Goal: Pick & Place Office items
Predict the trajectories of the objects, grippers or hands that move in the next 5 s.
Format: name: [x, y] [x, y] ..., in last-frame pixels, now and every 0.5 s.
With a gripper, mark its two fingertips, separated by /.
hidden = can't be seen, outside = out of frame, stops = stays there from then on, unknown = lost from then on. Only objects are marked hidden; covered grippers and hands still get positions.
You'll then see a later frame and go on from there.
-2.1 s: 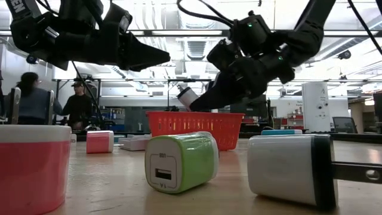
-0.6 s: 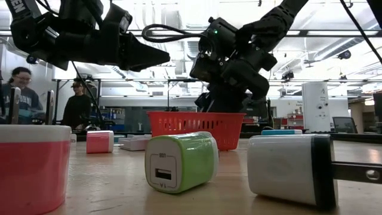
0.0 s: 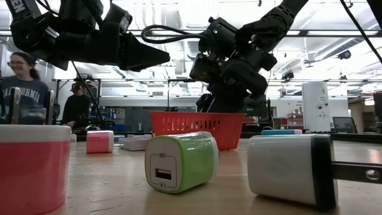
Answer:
robot's left gripper: [170, 59]/[169, 56] [170, 59]/[169, 56] [162, 54]/[160, 50] [156, 61]/[155, 59] [151, 72]/[150, 70] [132, 77]/[132, 77] [101, 98]/[99, 100] [92, 116]/[93, 119] [86, 123]/[87, 125] [84, 127]/[87, 128] [79, 138]/[81, 141]
robot's right gripper: [201, 129]/[195, 133] [197, 125]/[191, 130] [179, 102]/[174, 107] [193, 60]/[186, 67] [241, 41]/[230, 49] [265, 56]/[252, 64] [272, 64]/[258, 71] [277, 63]/[261, 70] stops

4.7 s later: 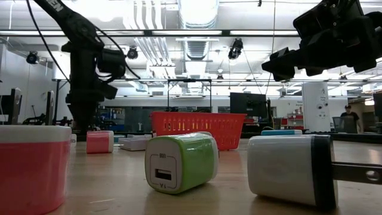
robot's left gripper: [81, 131]/[84, 133] [79, 139]/[81, 142] [78, 139]/[81, 141] [77, 139]/[80, 141] [73, 137]/[75, 139] [74, 137]/[77, 139] [75, 137]/[77, 138] [76, 137]/[76, 138] [78, 131]/[80, 132] [82, 134]/[87, 135] [72, 141]/[76, 144]

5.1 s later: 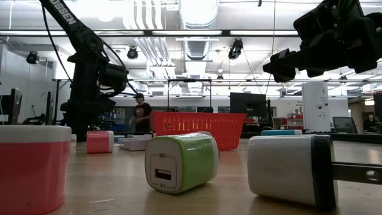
small flat black device: [82, 139] [82, 139] [82, 139] [91, 127] [120, 110] [139, 98] [156, 90] [171, 85] [186, 81] [196, 82] [200, 90]
robot's left gripper: [72, 142]/[76, 144] [73, 143]/[75, 144] [74, 142]/[76, 144] [93, 128]/[95, 128] [122, 112]/[124, 111] [142, 102]/[144, 101] [156, 84]/[159, 83] [164, 65]/[166, 63] [180, 72]/[182, 70] [204, 87]/[206, 86] [206, 92]/[209, 91]

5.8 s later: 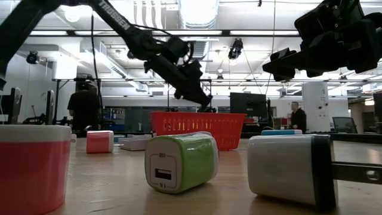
small flat black device: [206, 103] [208, 112] hidden hidden hidden hidden hidden hidden hidden hidden hidden
robot's left gripper: [206, 104]/[209, 103] [204, 119]/[206, 119] [199, 127]/[201, 127] [198, 128]/[200, 128] [199, 125]/[203, 125] [210, 111]/[214, 110] [220, 75]/[224, 73] [196, 52]/[199, 48] [172, 47]/[172, 41] [159, 68]/[158, 62] [158, 69]/[156, 65]

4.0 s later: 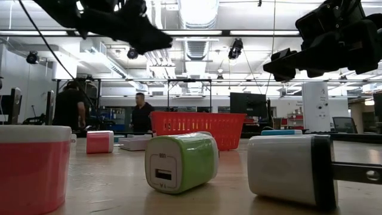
blue USB charger: [282, 144] [282, 144] [282, 144] [282, 144] [282, 144] [282, 144] [281, 144] [280, 144] [277, 140] [256, 134] [226, 112]
robot's left gripper: [172, 47]/[172, 41] [159, 68]/[158, 62] [158, 69]/[156, 65] [159, 67]/[157, 64] [160, 65]/[157, 64] [161, 63]/[158, 63] [162, 61]/[158, 60] [163, 59]/[160, 58] stops
robot's right gripper: [280, 63]/[263, 69] [280, 64]/[263, 70] [283, 63]/[265, 71] [290, 80]/[270, 92] [295, 94]/[276, 111] [291, 103]/[275, 125] [283, 138]/[273, 147] [284, 152]/[277, 153] [286, 152]/[279, 151] [255, 140]/[248, 139] [224, 119]/[218, 120]

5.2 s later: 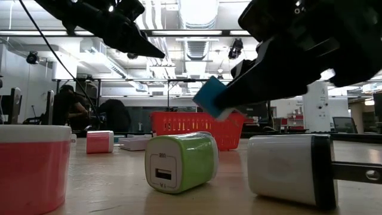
blue USB charger: [215, 99] [206, 82] [198, 65] [195, 83] [194, 97] [190, 100] [191, 102] [194, 108] [196, 115] [208, 116] hidden
robot's right gripper: [214, 105]/[208, 107] [206, 61]/[198, 68] [198, 62]/[191, 67] [192, 87]/[189, 90] [195, 104]/[193, 107] [189, 102]/[187, 105] [189, 104]/[188, 106] [192, 117]/[191, 119] [192, 121]/[191, 123] [212, 121]/[209, 122] [218, 127]/[214, 128]

